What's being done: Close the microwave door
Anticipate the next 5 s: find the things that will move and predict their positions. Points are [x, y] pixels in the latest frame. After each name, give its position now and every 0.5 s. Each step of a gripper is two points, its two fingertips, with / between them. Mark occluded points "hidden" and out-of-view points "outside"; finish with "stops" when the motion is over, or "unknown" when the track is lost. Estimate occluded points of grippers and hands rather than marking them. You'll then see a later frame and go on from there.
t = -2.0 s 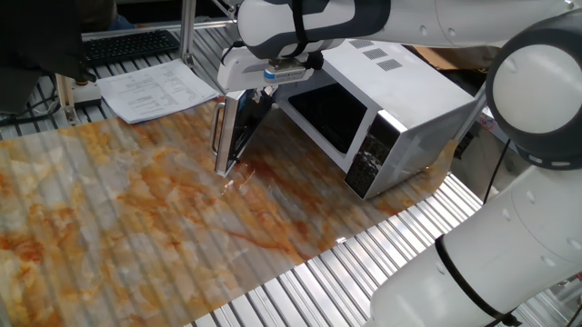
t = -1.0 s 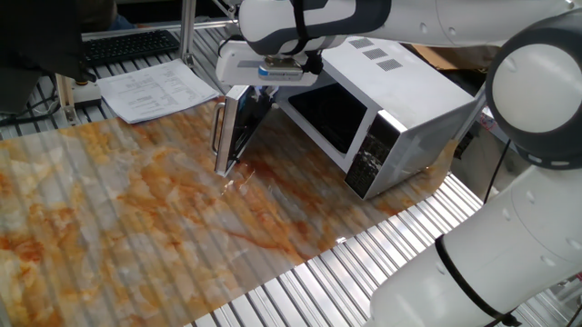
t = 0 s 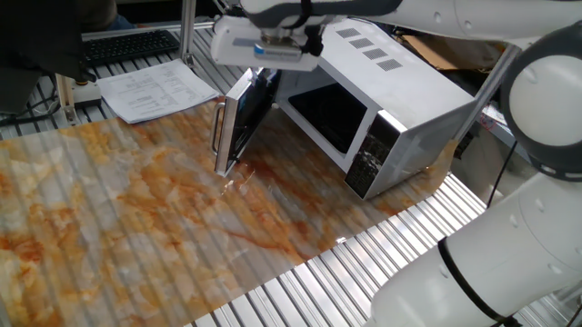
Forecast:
gripper: [253, 100]/[253, 100] [244, 87]/[244, 87] [236, 74]/[236, 74] [225, 74]/[225, 74] [219, 76]/[219, 76] [216, 78]/[216, 78] [213, 83]/[213, 83] [212, 87]/[212, 87] [218, 95]/[218, 95] [223, 100]/[223, 100] [238, 105]/[238, 105]

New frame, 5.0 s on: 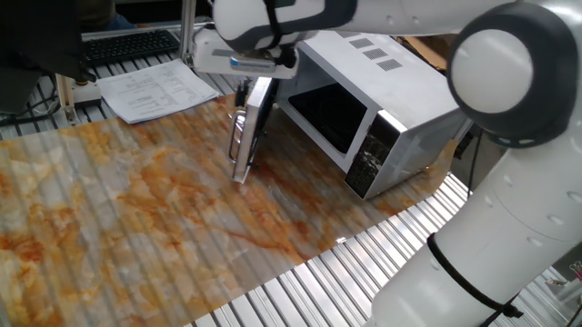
microwave door: [262, 104] [266, 105] [272, 106] [274, 106] [274, 106] [274, 106] [274, 106] [276, 107] [280, 107] [284, 107] [288, 107]
gripper: [239, 105]/[239, 105] [249, 109]/[249, 109] [261, 113]/[261, 113] [262, 114]/[262, 114] [262, 113]/[262, 113] [263, 113]/[263, 113] [263, 113]/[263, 113] [264, 115]/[264, 115] [274, 123]/[274, 123] [285, 128]/[285, 128] [299, 135]/[299, 135]

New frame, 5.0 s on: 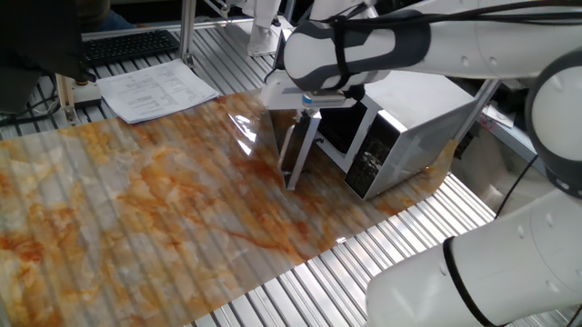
microwave door: [288, 107] [292, 107] [296, 107] [297, 107] [299, 107] [299, 107] [299, 107] [300, 107] [306, 105] [309, 104] [313, 102]
gripper: [299, 135]/[299, 135] [308, 136]/[308, 136] [317, 136]/[317, 136] [322, 134]/[322, 134] [323, 133]/[323, 133] [324, 133]/[324, 133] [324, 133]/[324, 133] [331, 131]/[331, 131] [343, 129]/[343, 129] [353, 127]/[353, 127] [361, 123]/[361, 123]

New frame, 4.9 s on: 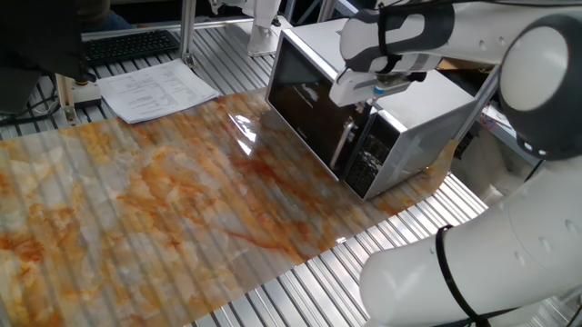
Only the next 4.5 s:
gripper: [356, 126]/[356, 126] [364, 123]/[364, 123] [365, 122]/[365, 122] [357, 123]/[357, 123] [346, 127]/[346, 127] [338, 132]/[338, 132] [331, 134]/[331, 134] [327, 134]/[327, 134] [315, 137]/[315, 137] [296, 142]/[296, 142]

